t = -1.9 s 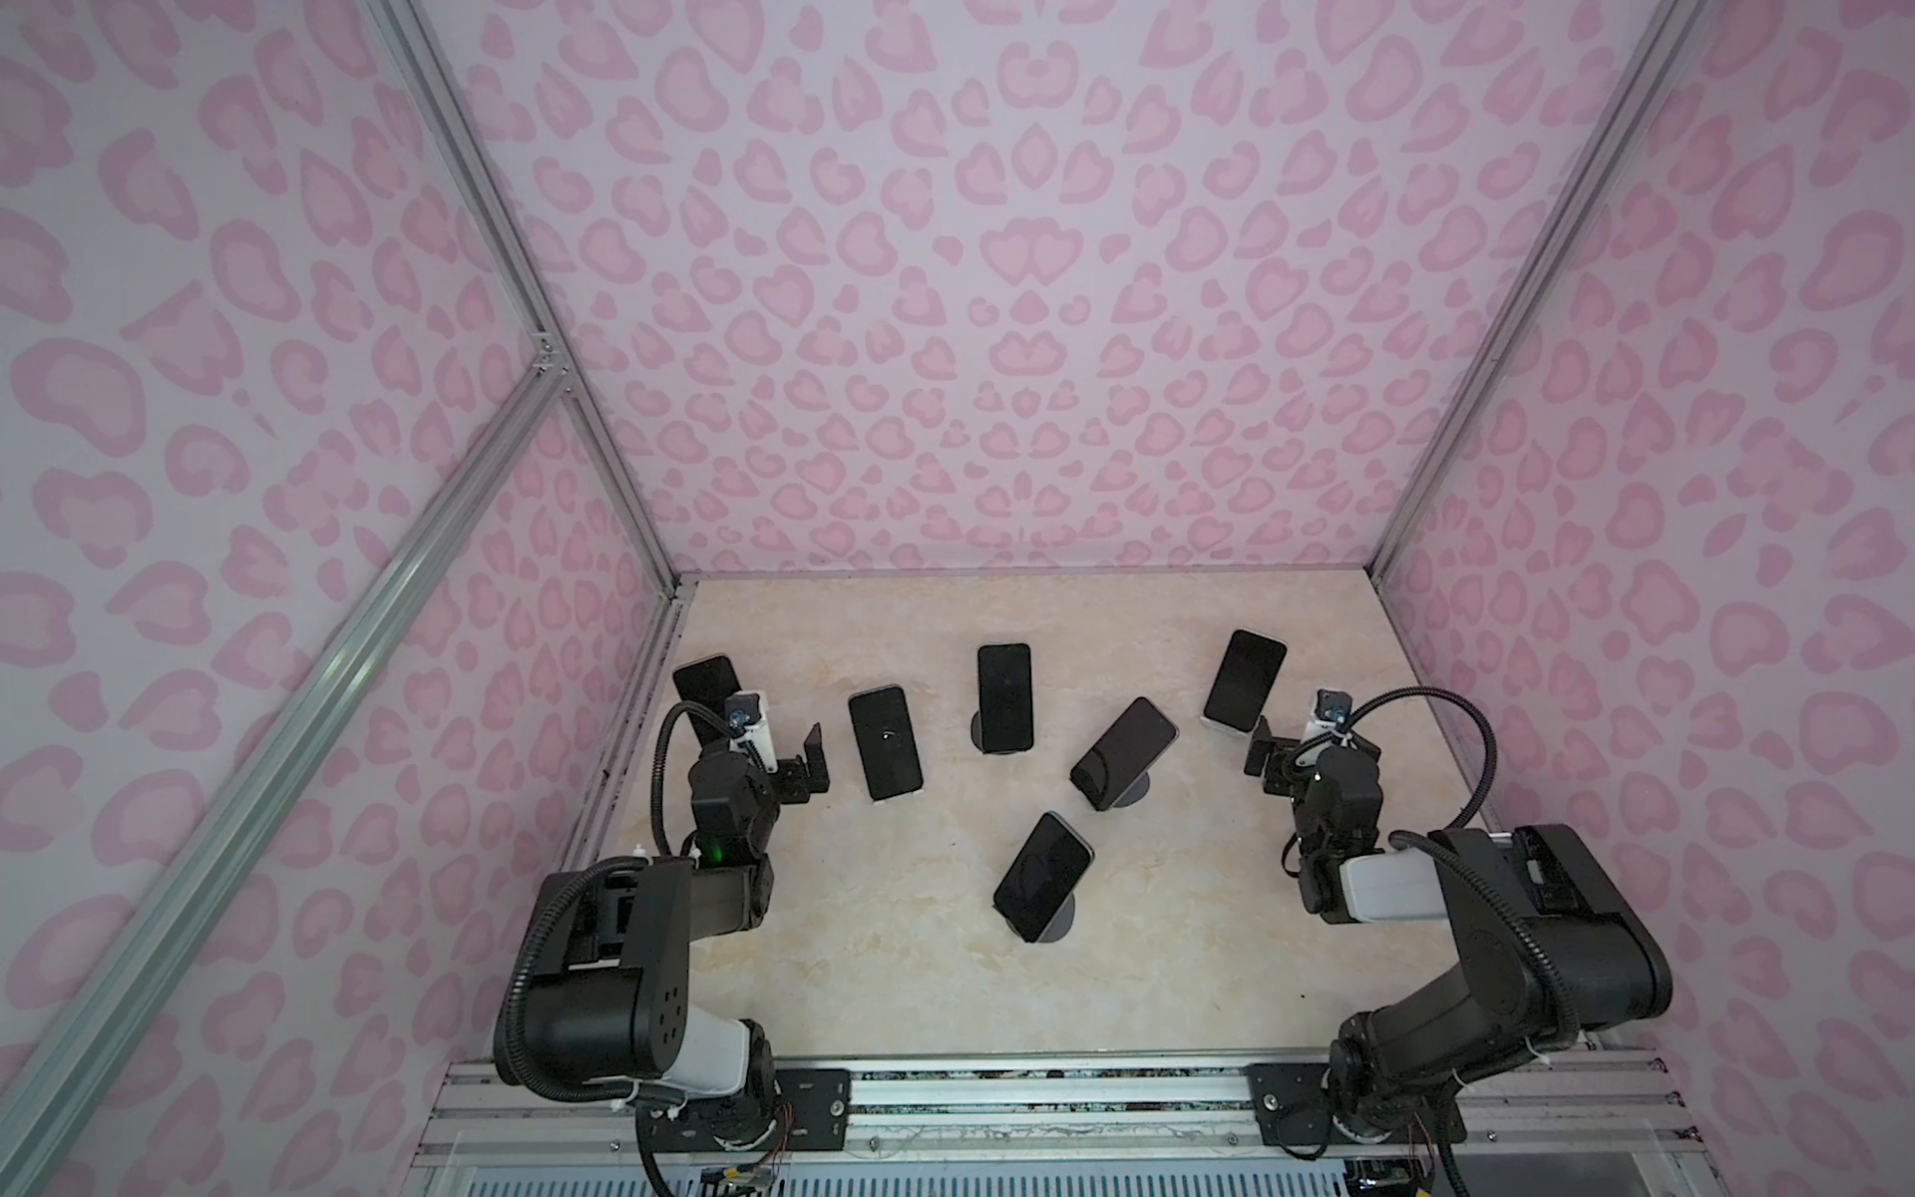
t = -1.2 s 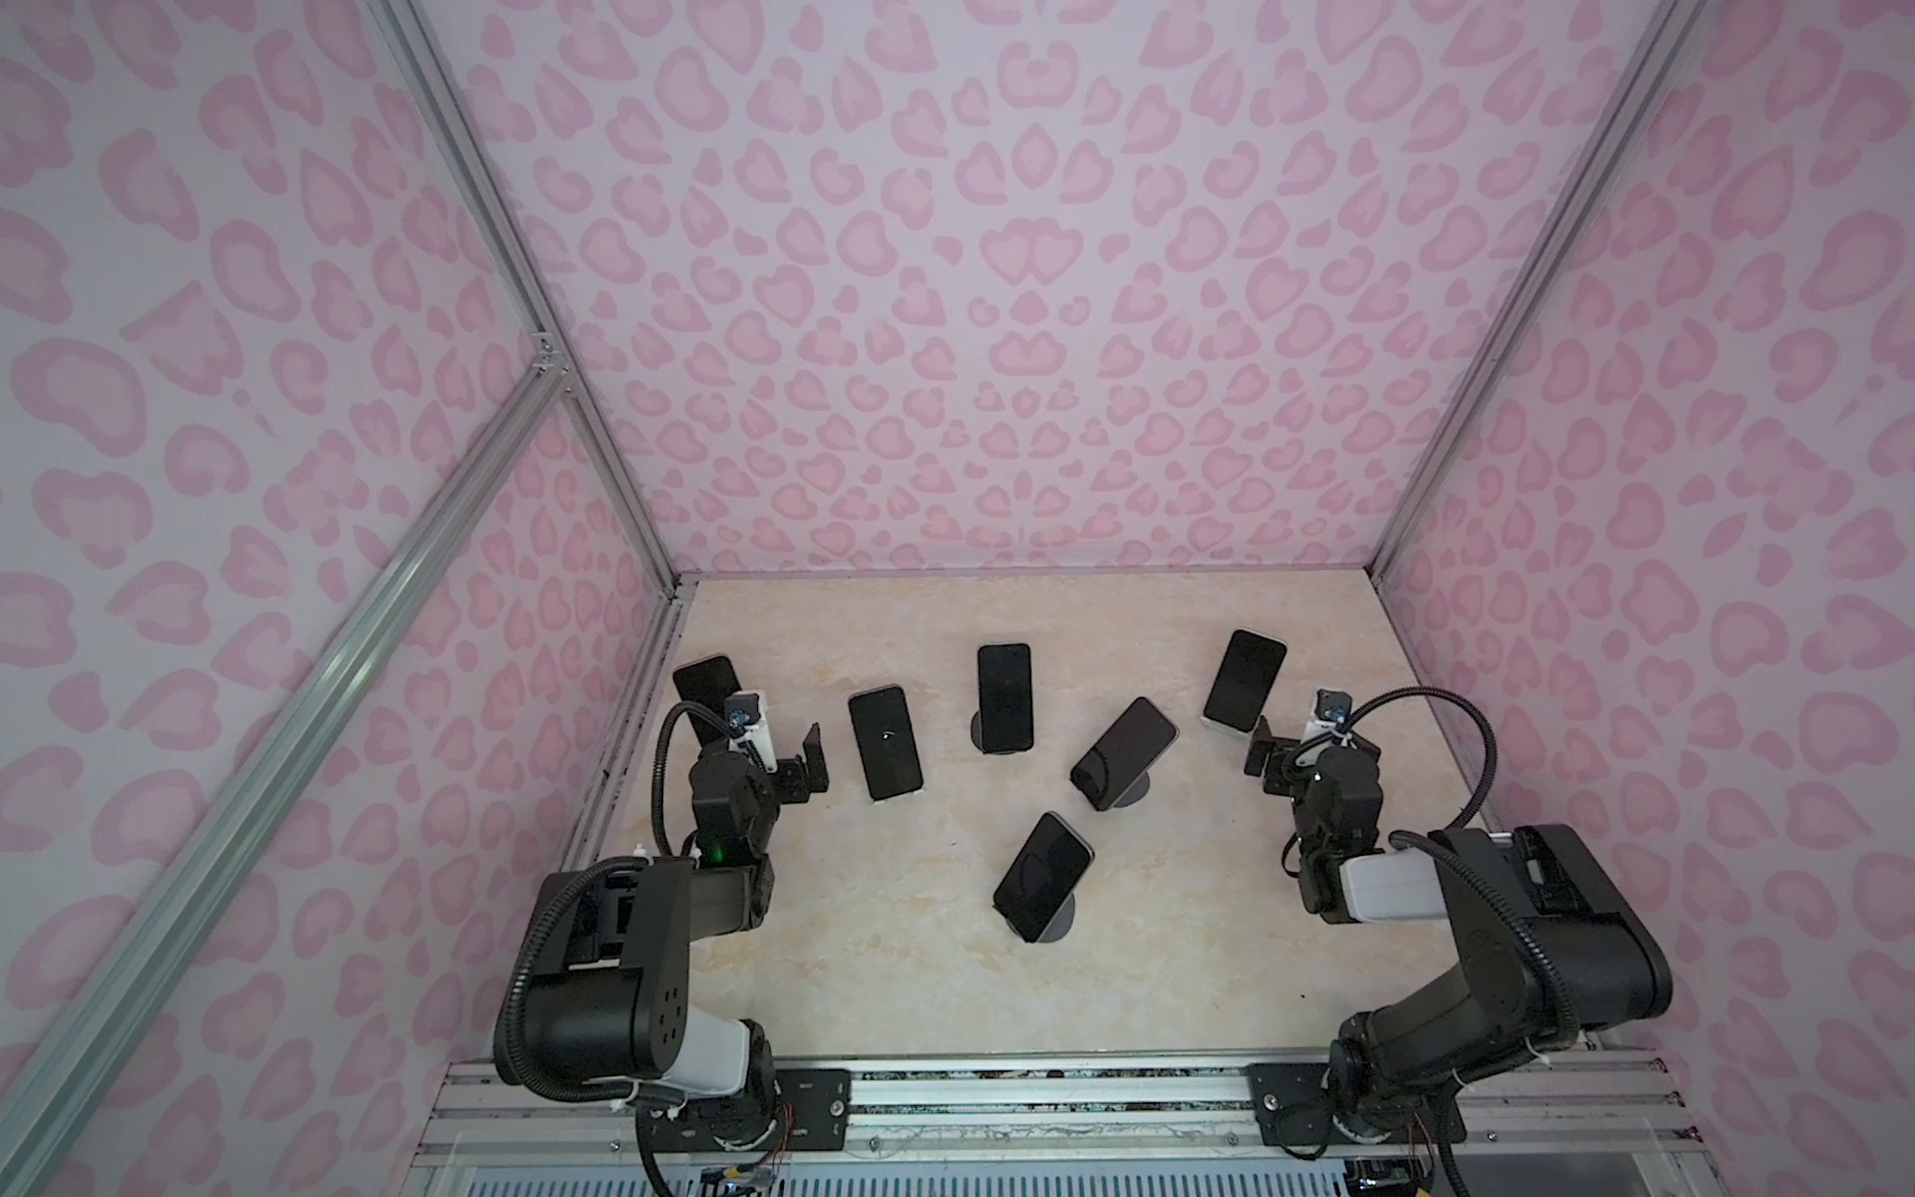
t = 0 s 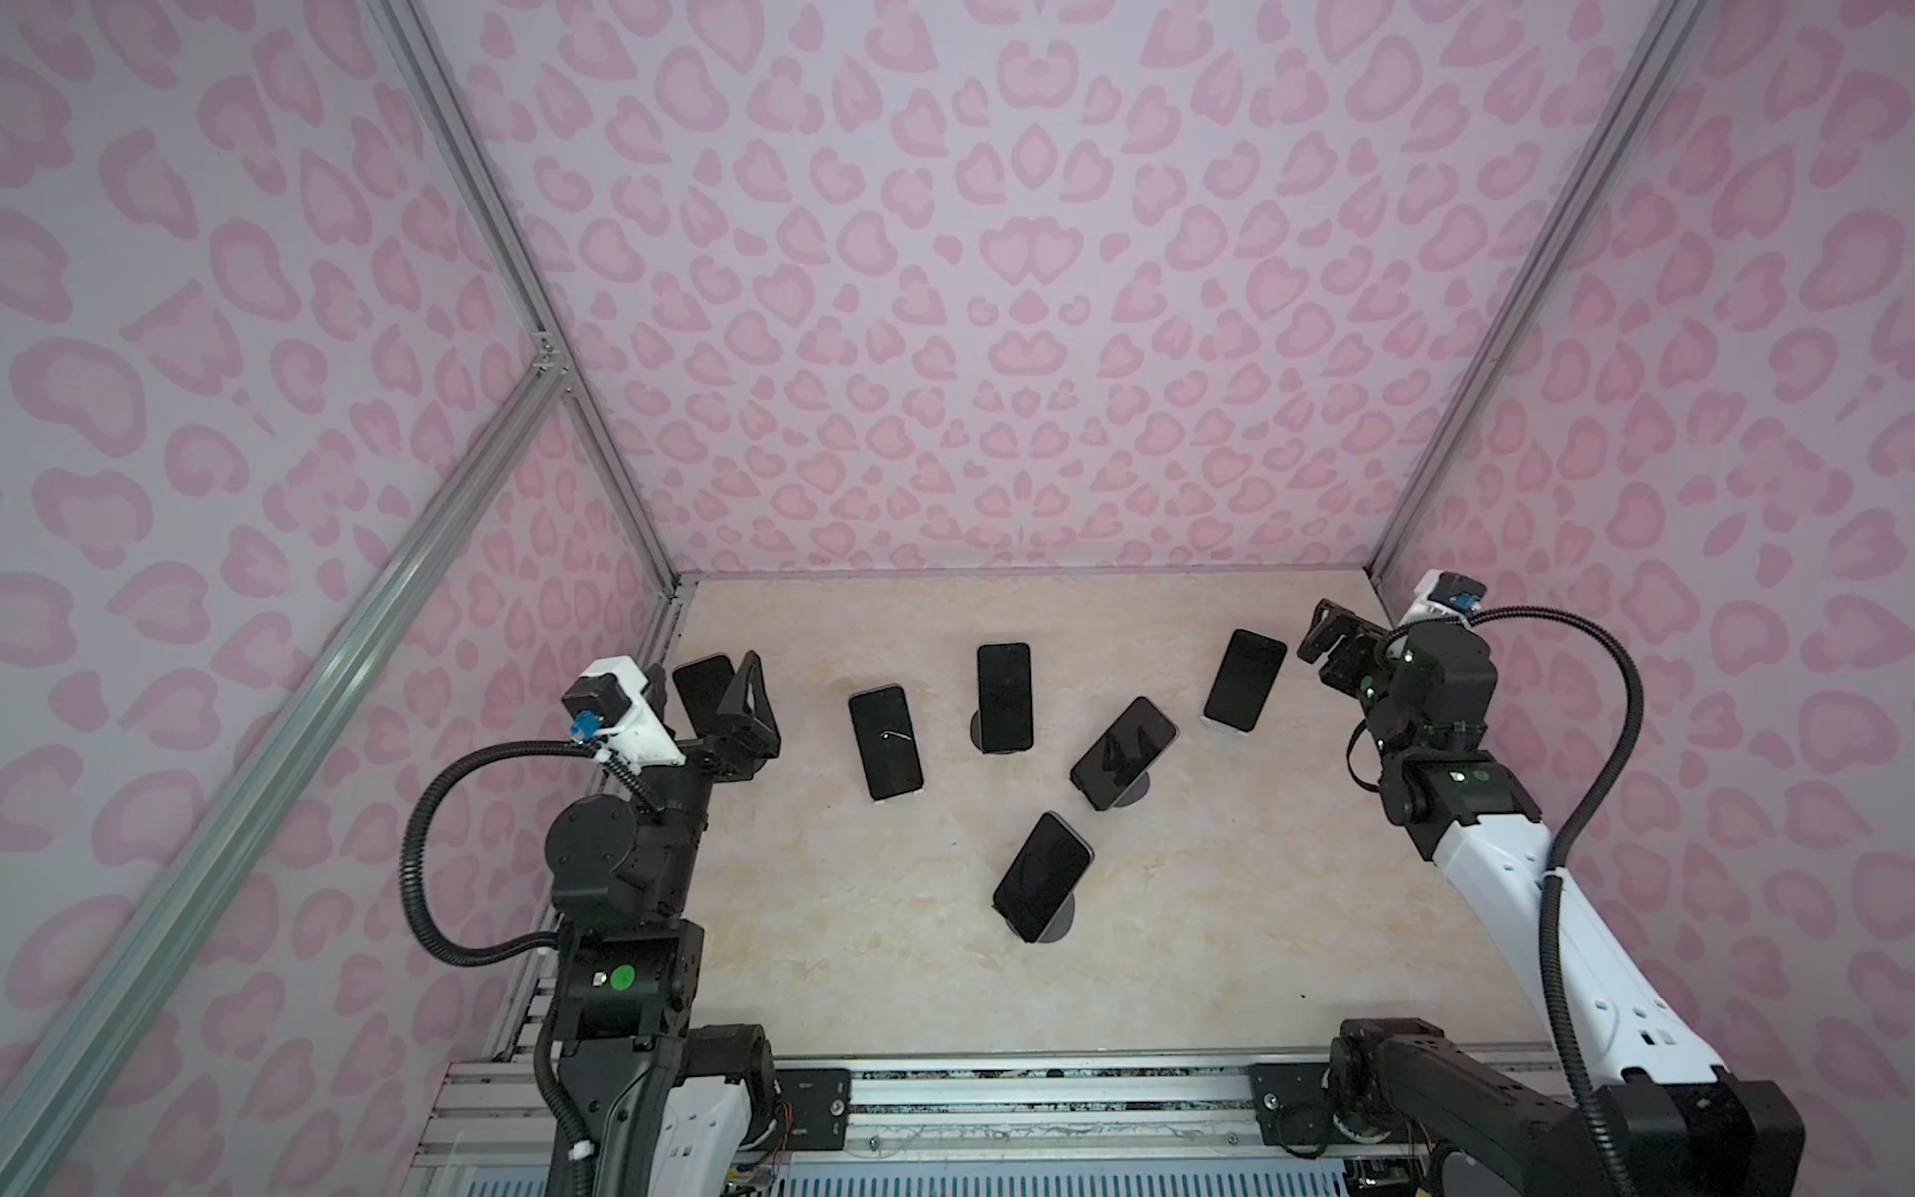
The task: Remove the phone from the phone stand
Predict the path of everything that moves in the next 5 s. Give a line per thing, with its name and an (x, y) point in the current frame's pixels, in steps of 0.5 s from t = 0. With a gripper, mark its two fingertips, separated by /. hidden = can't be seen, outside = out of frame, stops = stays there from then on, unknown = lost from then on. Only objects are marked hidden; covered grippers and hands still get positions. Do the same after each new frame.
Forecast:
robot's left gripper: (664, 667)/(756, 657) (770, 764)/(818, 738) (853, 864)/(883, 846) (864, 915)/(896, 897) (885, 887)/(921, 868) (917, 875)/(956, 859) (933, 906)/(969, 898) (953, 906)/(989, 901) (955, 907)/(991, 903) (963, 914)/(997, 912) (968, 922)/(1003, 920)
robot's right gripper: (1321, 606)/(1398, 641) (1231, 724)/(1279, 745) (1220, 832)/(1264, 848) (1184, 864)/(1222, 879) (1109, 910)/(1162, 911) (1046, 920)/(1122, 916) (1076, 918)/(1146, 917) (1106, 900)/(1169, 905) (1112, 895)/(1174, 901) (1115, 889)/(1178, 895) (1121, 881)/(1183, 888)

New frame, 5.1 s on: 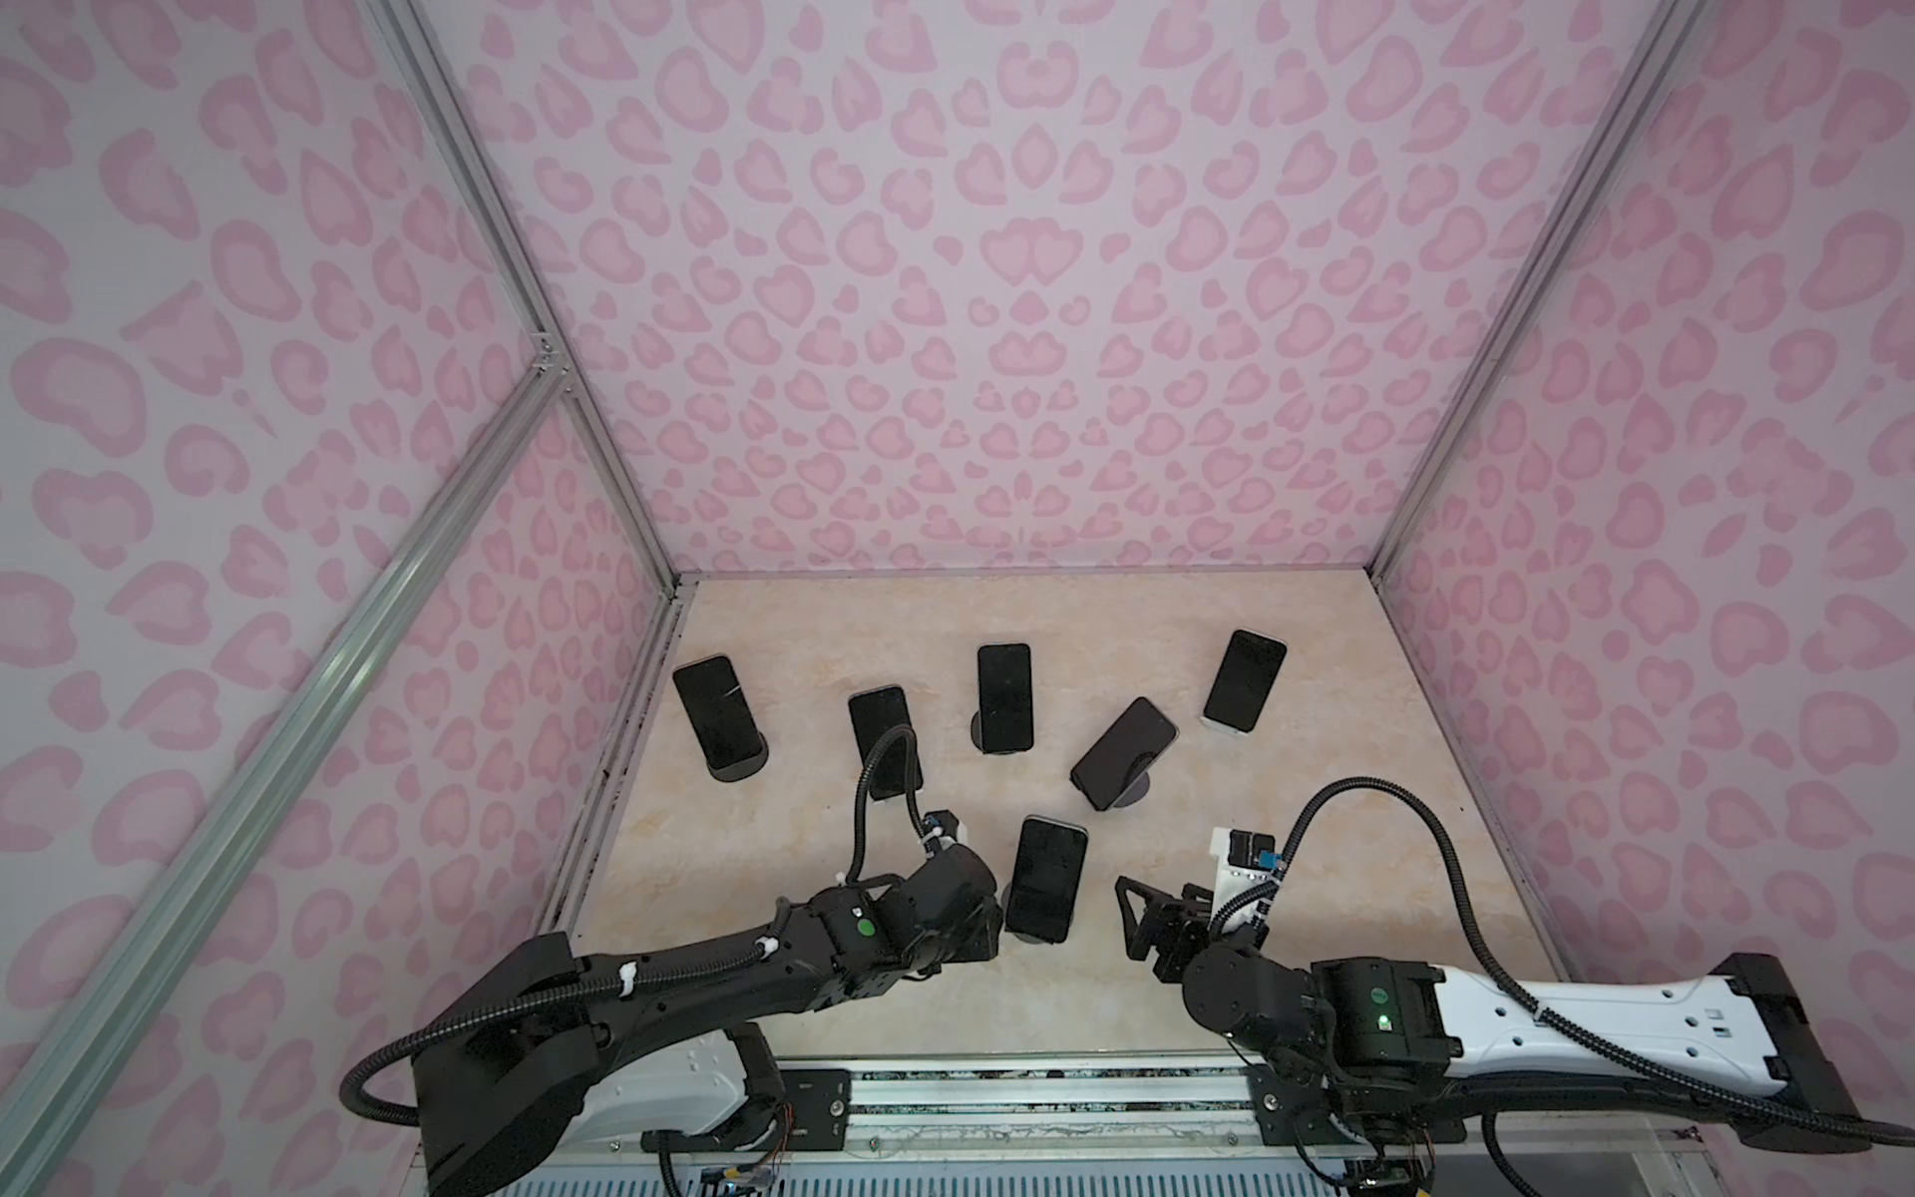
robot's left gripper: (968, 919)/(1003, 918) (937, 917)/(977, 913) (892, 906)/(961, 897) (862, 909)/(936, 894) (852, 910)/(921, 892) stops
robot's right gripper: (1119, 883)/(1182, 890) (1043, 861)/(1130, 862) (1010, 828)/(1102, 836) (1001, 824)/(1091, 834) (1009, 813)/(1098, 827) (1010, 810)/(1095, 827) (1017, 810)/(1088, 827) stops

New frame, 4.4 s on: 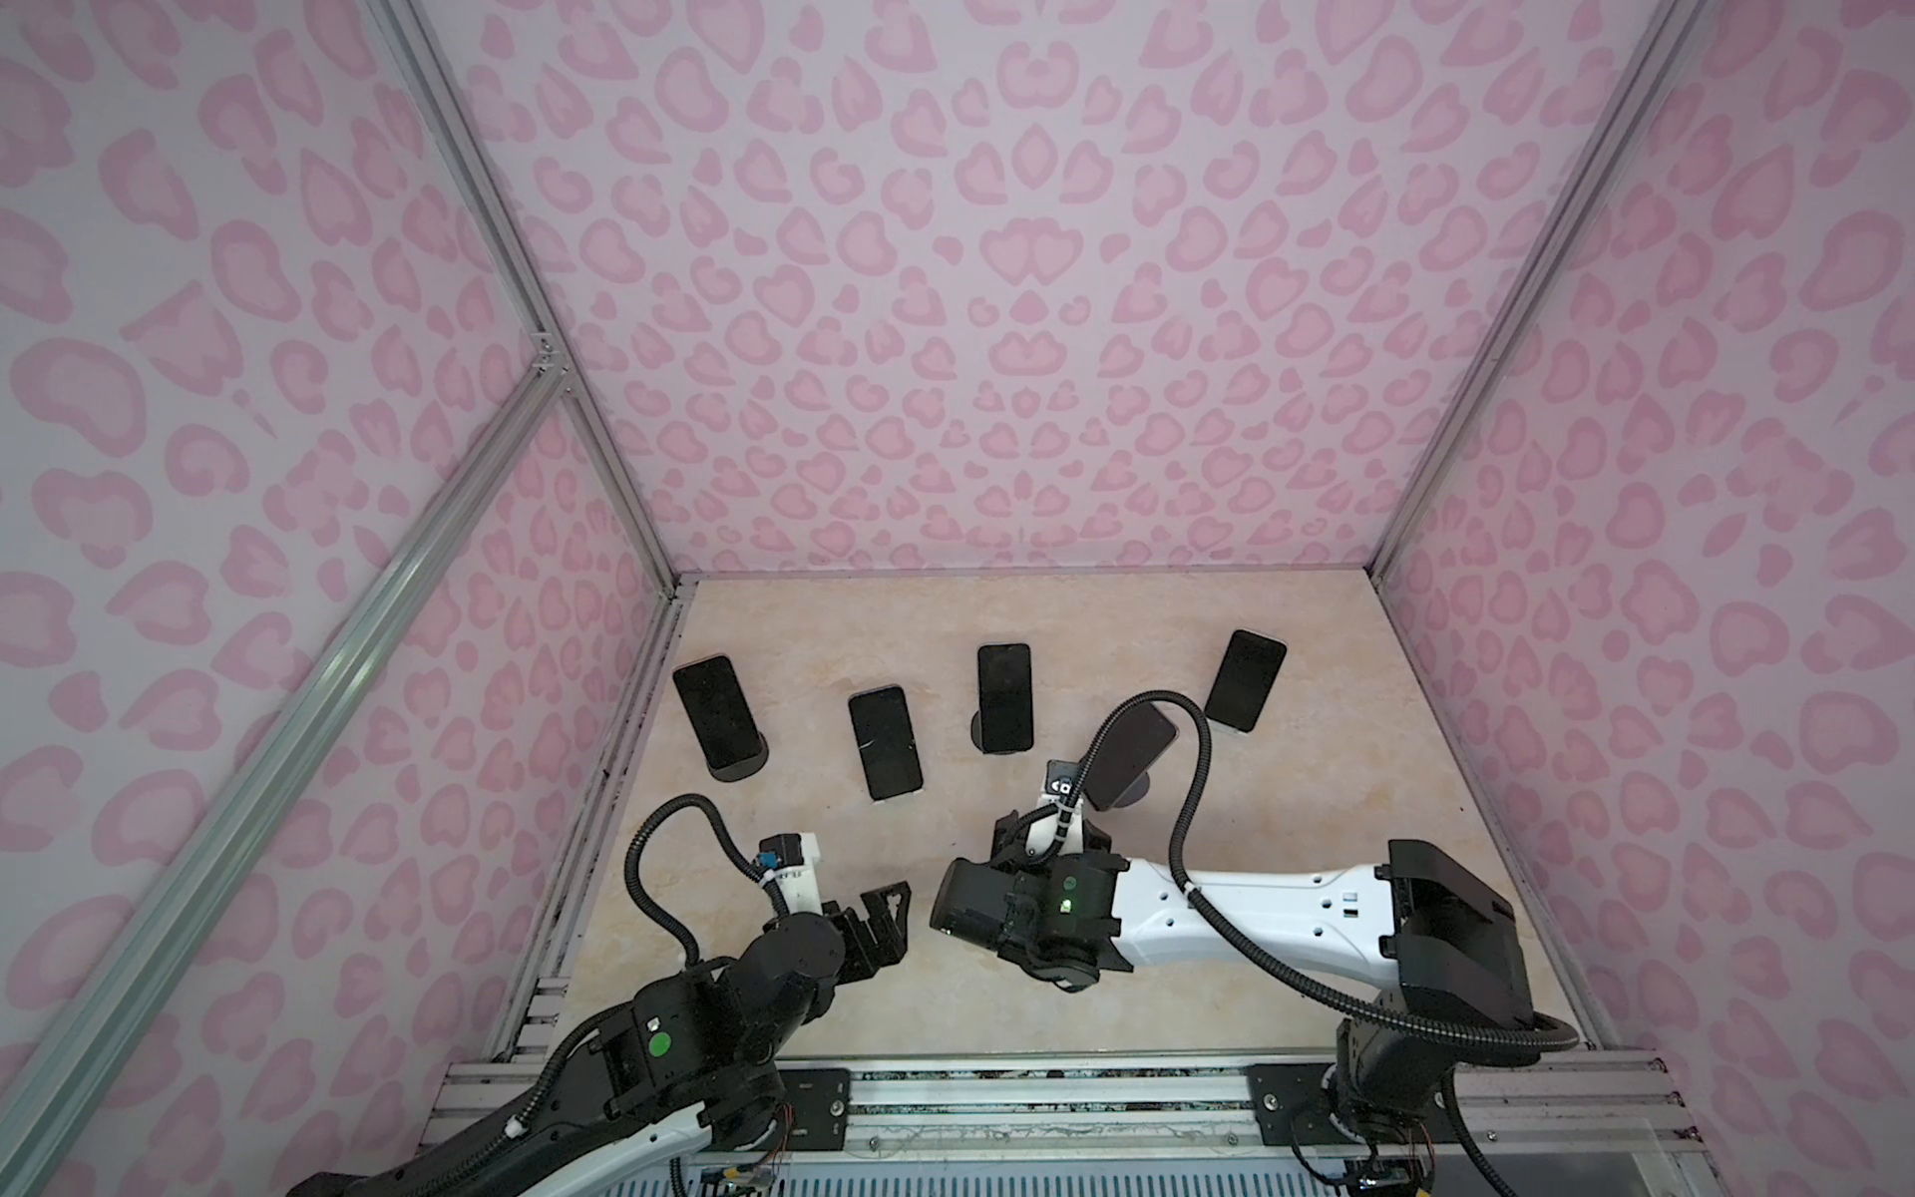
black phone: (1047, 880) (1047, 877) (1050, 874) (1059, 874) (1071, 874) (1104, 871) hidden (1254, 856) (1242, 858) stops
robot's left gripper: (841, 905)/(908, 888) (842, 901)/(910, 886) (843, 898)/(912, 883) (847, 895)/(917, 881) (851, 889)/(921, 876) (854, 888)/(925, 877) (856, 887)/(927, 875) (863, 885)/(935, 874) (876, 876)/(948, 866) (879, 868)/(951, 858) (894, 850)/(967, 842)
robot's right gripper: (1017, 816)/(1079, 824) (1012, 813)/(1076, 818) (1010, 811)/(1074, 814) (1011, 812)/(1077, 812) (1024, 815)/(1090, 813) (1052, 803)/(1119, 803) (1136, 787)/(1204, 789) (1228, 801)/(1294, 806) (1211, 821)/(1271, 823) (1207, 813)/(1265, 816) (1196, 806)/(1251, 810)

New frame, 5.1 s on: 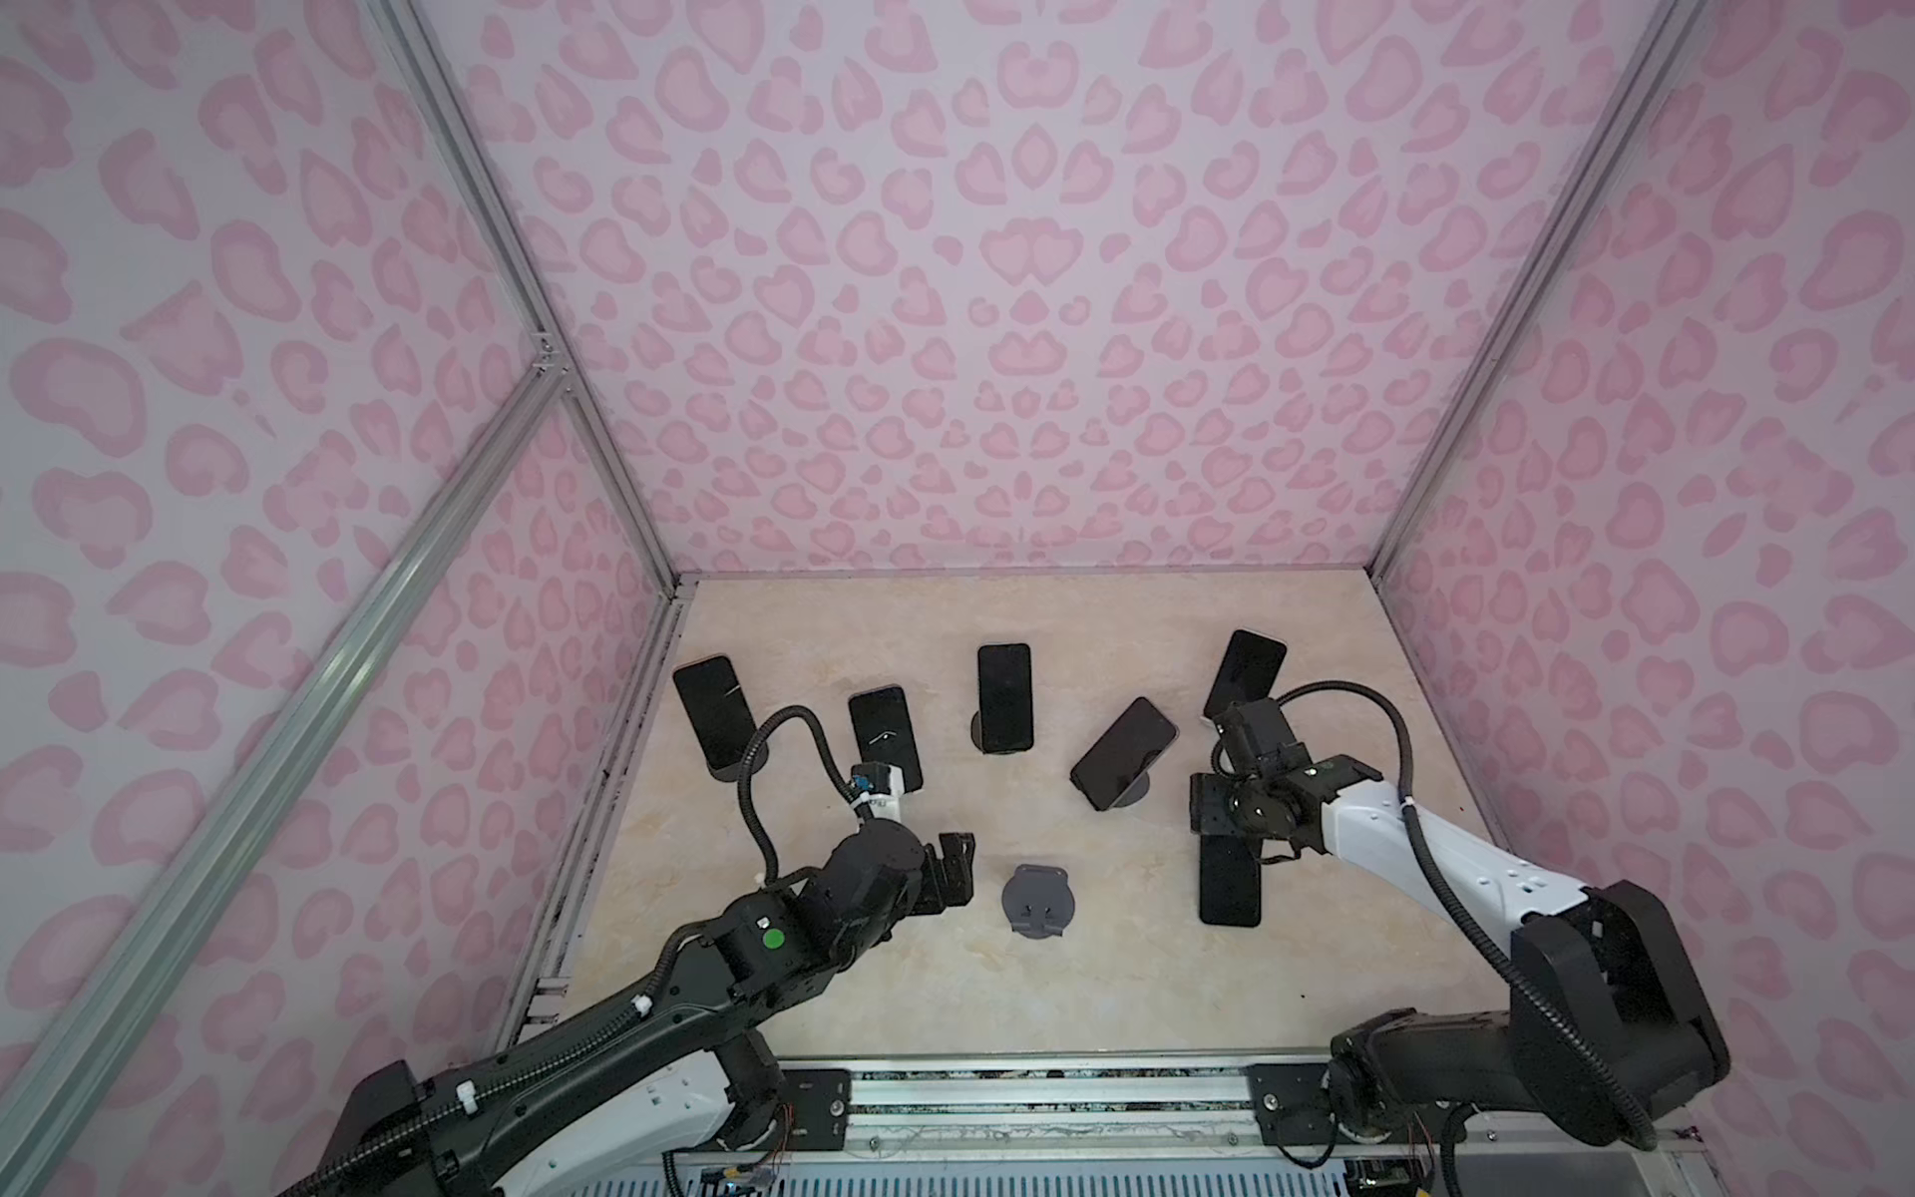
robot's left gripper: (899, 847)/(972, 840) (906, 836)/(979, 831) (906, 825)/(979, 819) (894, 818)/(970, 812) (881, 834)/(959, 816) (871, 847)/(947, 820) (855, 843)/(925, 808) (854, 853)/(923, 819) (851, 836)/(923, 813) (838, 859)/(906, 834) (830, 867)/(899, 843)
robot's right gripper: (1192, 808)/(1247, 811) (1174, 823)/(1226, 823) (1165, 820)/(1223, 820) (1166, 765)/(1235, 766) (1190, 766)/(1268, 773) (1170, 765)/(1241, 771) (1161, 743)/(1227, 748) (1111, 768)/(1182, 761) (1099, 749)/(1177, 744) (1011, 769)/(1100, 764) (985, 835)/(1077, 835)

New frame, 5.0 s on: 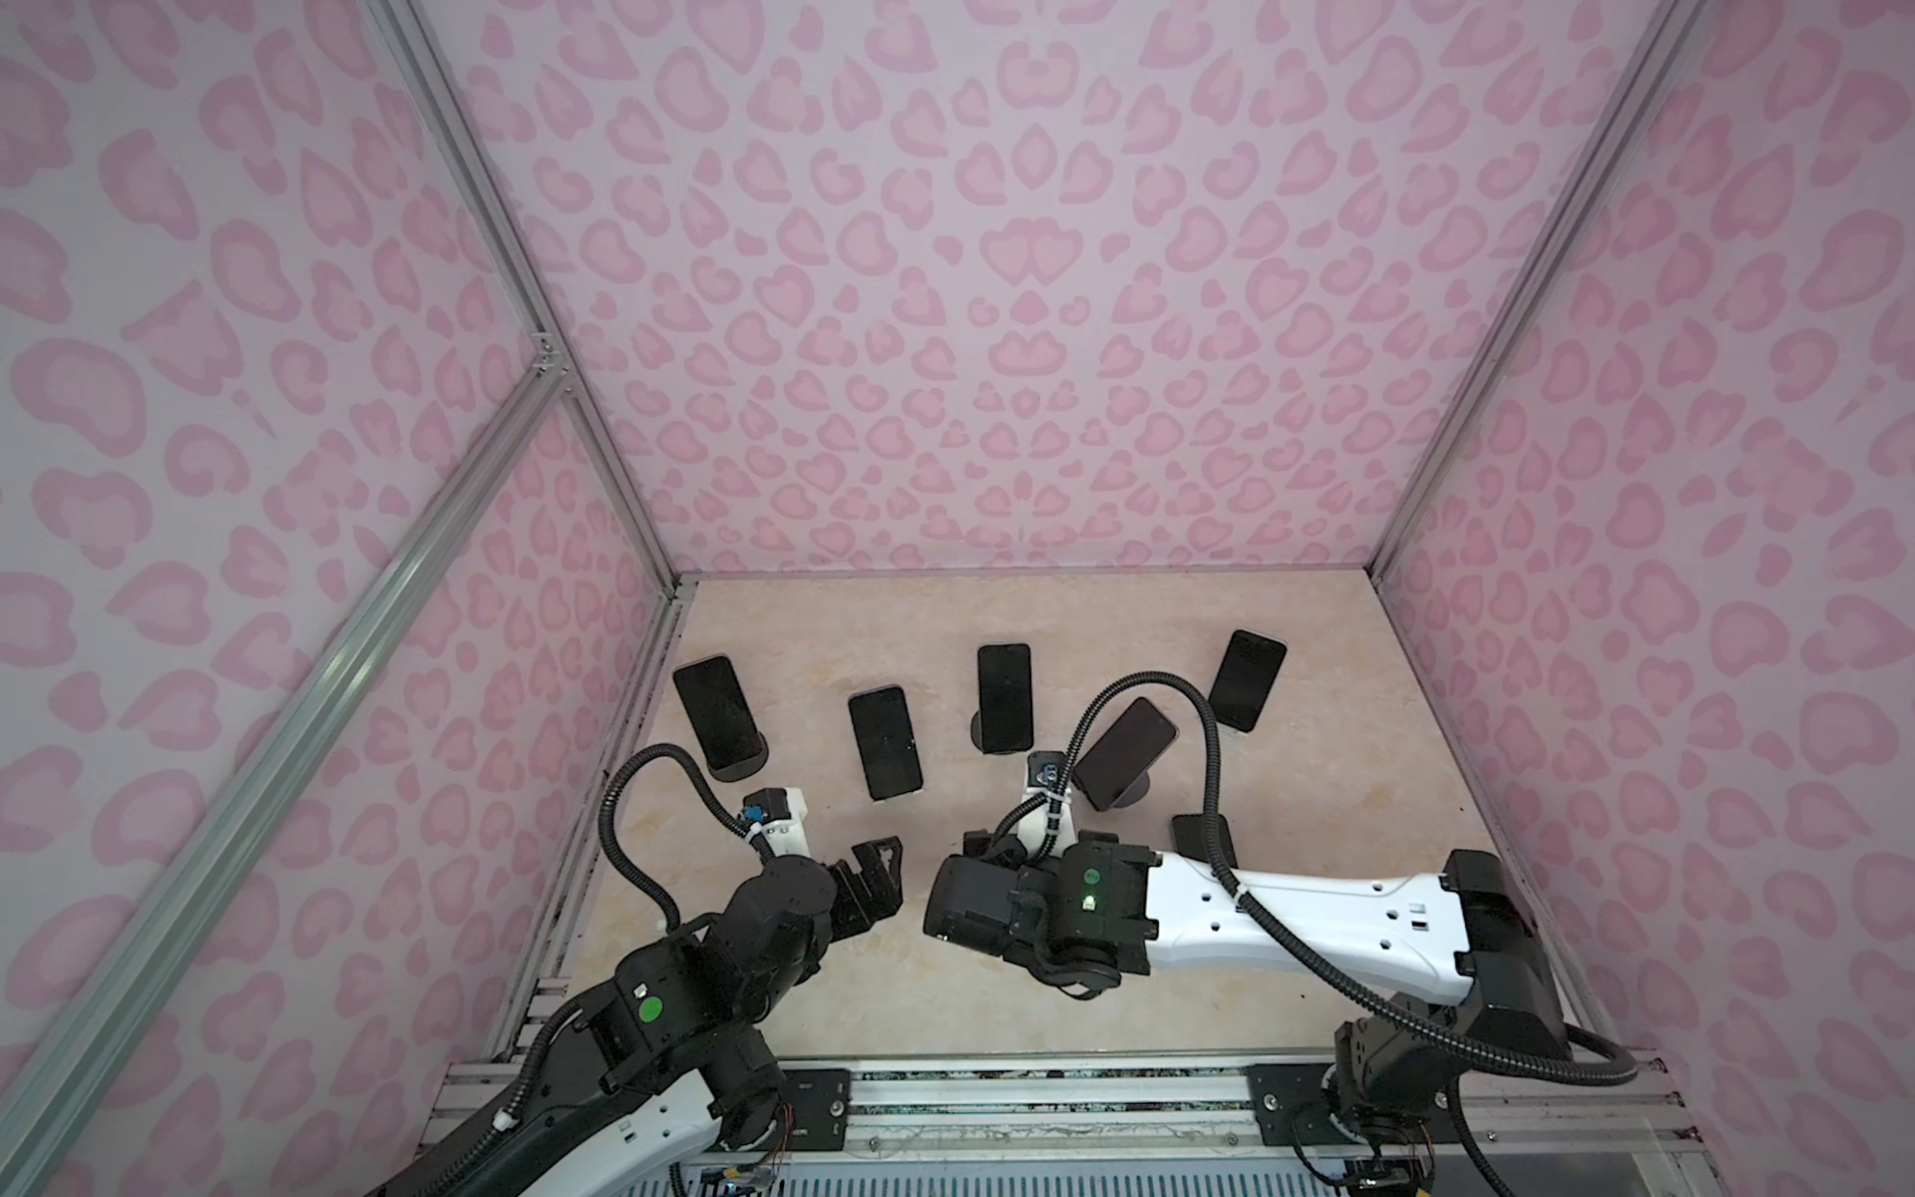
robot's left gripper: (830, 867)/(899, 843) (843, 853)/(915, 831) (856, 840)/(929, 820) (850, 833)/(923, 813) (849, 832)/(922, 811) (856, 825)/(929, 803) (853, 813)/(923, 790) (851, 793)/(924, 772) (846, 784)/(917, 758) (853, 774)/(924, 750) (839, 822)/(907, 795)
robot's right gripper: (985, 835)/(1077, 835) (1007, 869)/(1095, 875) (1007, 861)/(1091, 870) (1012, 864)/(1067, 870) (1015, 865)/(1063, 869) (1108, 814)/(1159, 821) (1344, 762)/(1392, 790) (1362, 669)/(1402, 693) (1338, 657)/(1384, 679) (1360, 608)/(1429, 641) (1267, 660)/(1342, 686)

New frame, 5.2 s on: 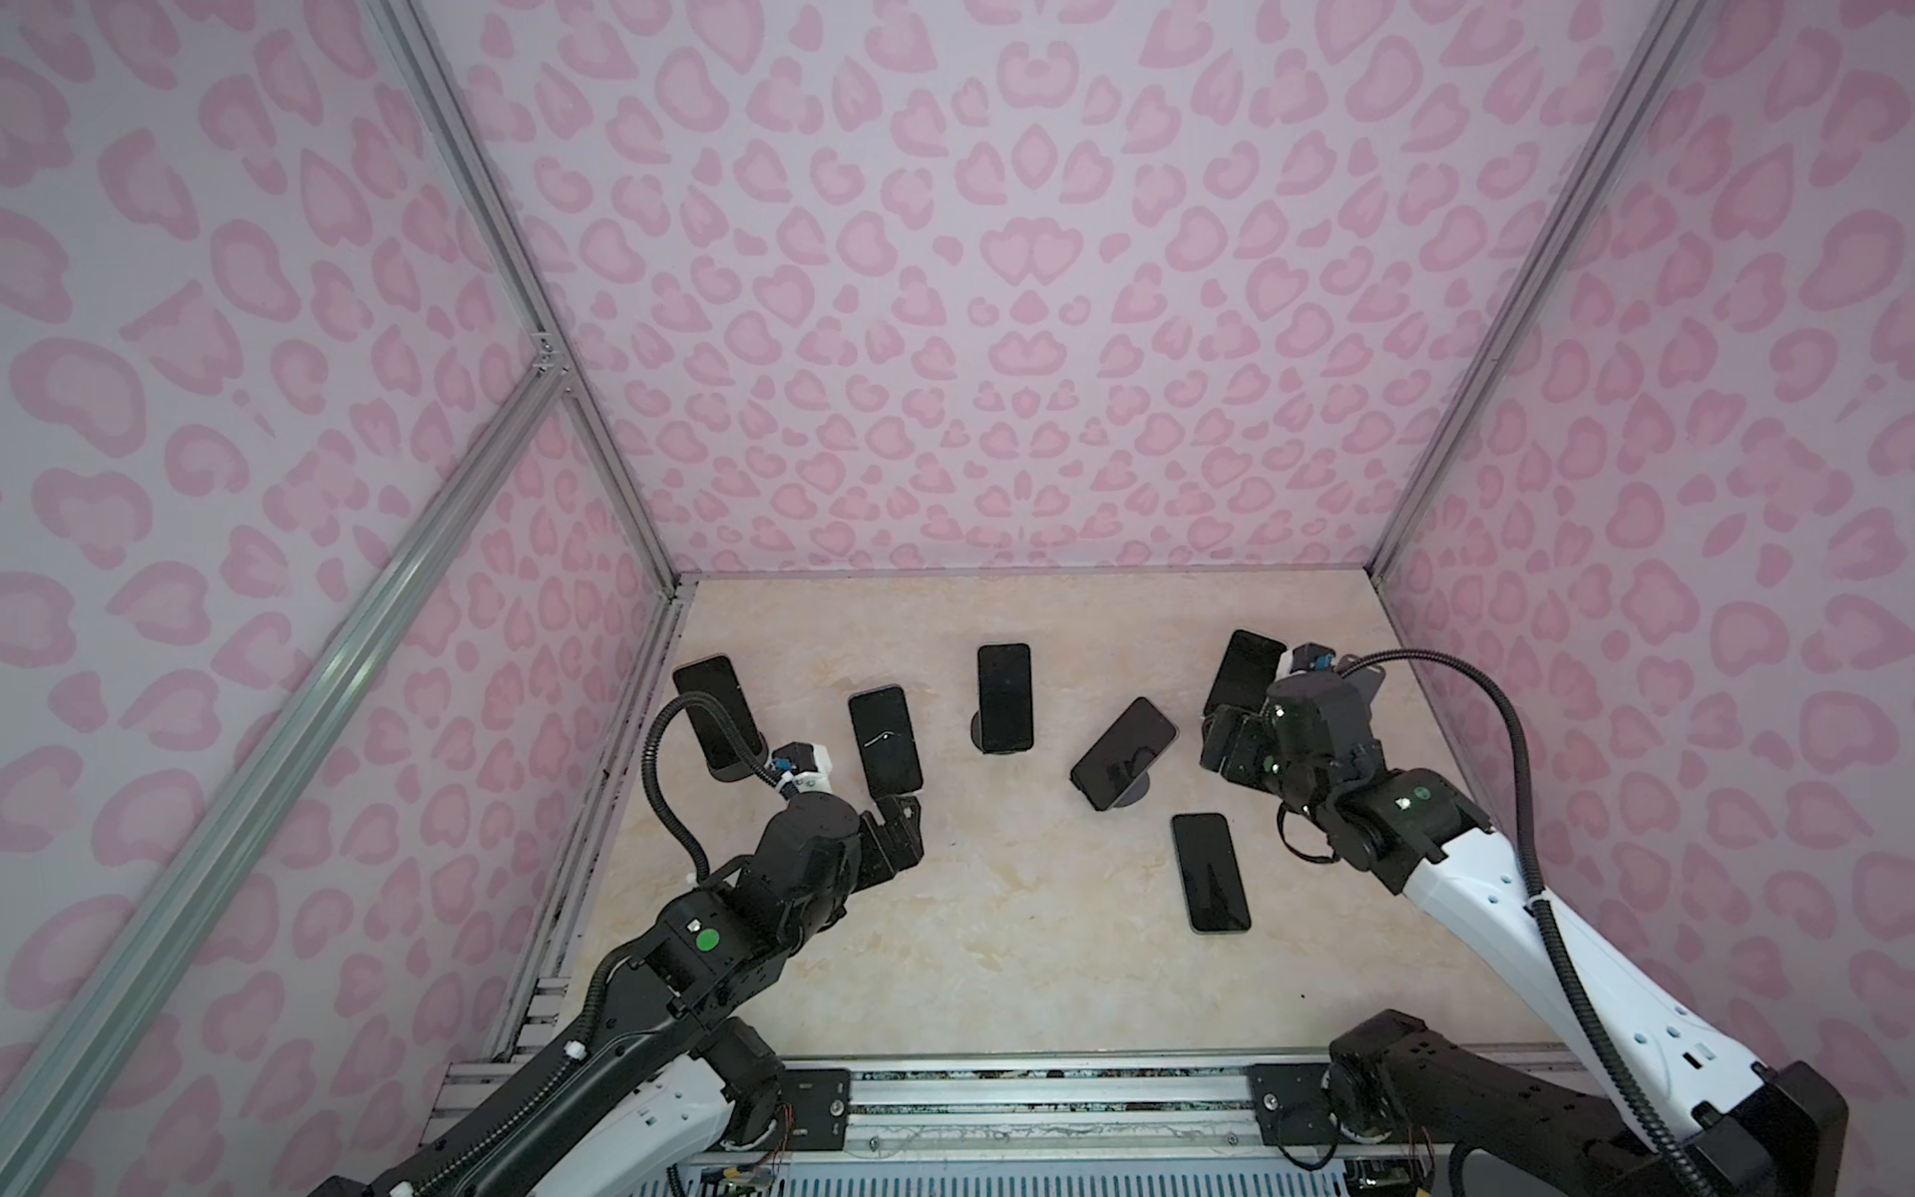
robot's right gripper: (1207, 722)/(1276, 743) (1118, 778)/(1132, 781) (1061, 761)/(1071, 761) (1062, 790)/(1072, 789) (1067, 800)/(1077, 800) (1070, 799)/(1081, 798) (1076, 805)/(1087, 805) (1095, 814)/(1105, 814) (1104, 816)/(1116, 816) (1115, 819)/(1128, 819) (1110, 788)/(1163, 790)

